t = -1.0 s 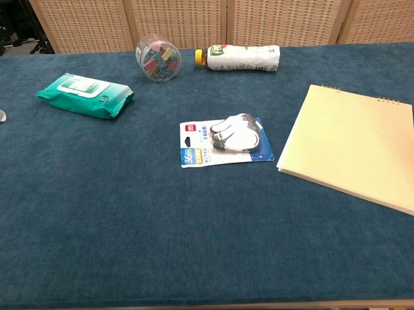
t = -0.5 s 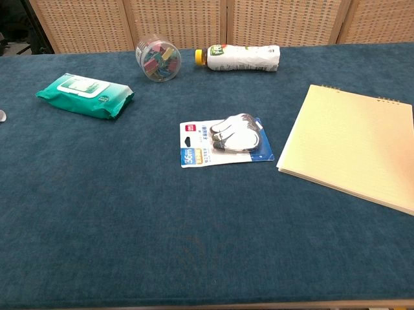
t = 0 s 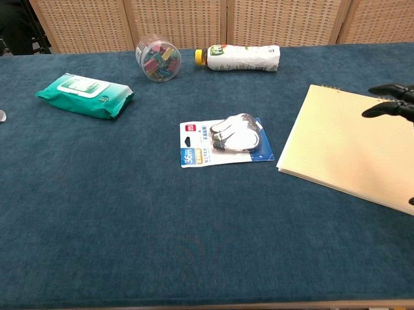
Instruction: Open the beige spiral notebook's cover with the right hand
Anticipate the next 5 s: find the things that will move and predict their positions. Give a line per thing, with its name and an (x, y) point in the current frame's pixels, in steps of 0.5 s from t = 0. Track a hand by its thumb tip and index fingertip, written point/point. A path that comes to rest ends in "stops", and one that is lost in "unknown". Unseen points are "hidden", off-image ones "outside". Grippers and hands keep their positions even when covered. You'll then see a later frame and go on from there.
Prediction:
beige spiral notebook: (356, 145) (356, 145) (356, 145) (355, 144) (354, 142) (351, 137) (349, 133) (345, 128) (342, 123) stops
right robot hand: (409, 201)/(363, 115) (395, 222)/(342, 147) (398, 223)/(349, 153) (398, 215)/(352, 153) (397, 205)/(354, 151) (391, 191)/(353, 150) (386, 185)/(350, 146) (381, 176)/(351, 143) (376, 163)/(355, 139) (378, 158)/(378, 152) (378, 160)/(378, 154)

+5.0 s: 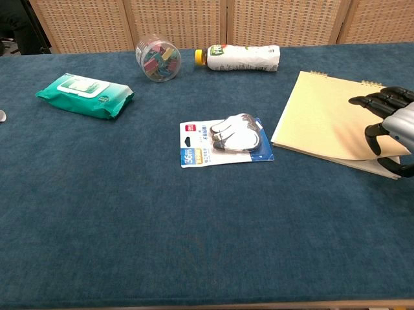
beige spiral notebook: (342, 123) (345, 139) (347, 168) (347, 191) (347, 212) (347, 218) (347, 198) (349, 178) (351, 176) (351, 183) (351, 185)
correction tape blister pack: (226, 142) (220, 143) (212, 147) stops
right robot hand: (378, 160)/(378, 154) (375, 167)/(374, 161) (376, 182)/(374, 176) (383, 200)/(380, 193) (397, 229)/(393, 222) (399, 223)/(395, 216) (381, 112)/(380, 103) (388, 55)/(389, 45) (407, 41)/(409, 30) (403, 32)/(413, 16) outside

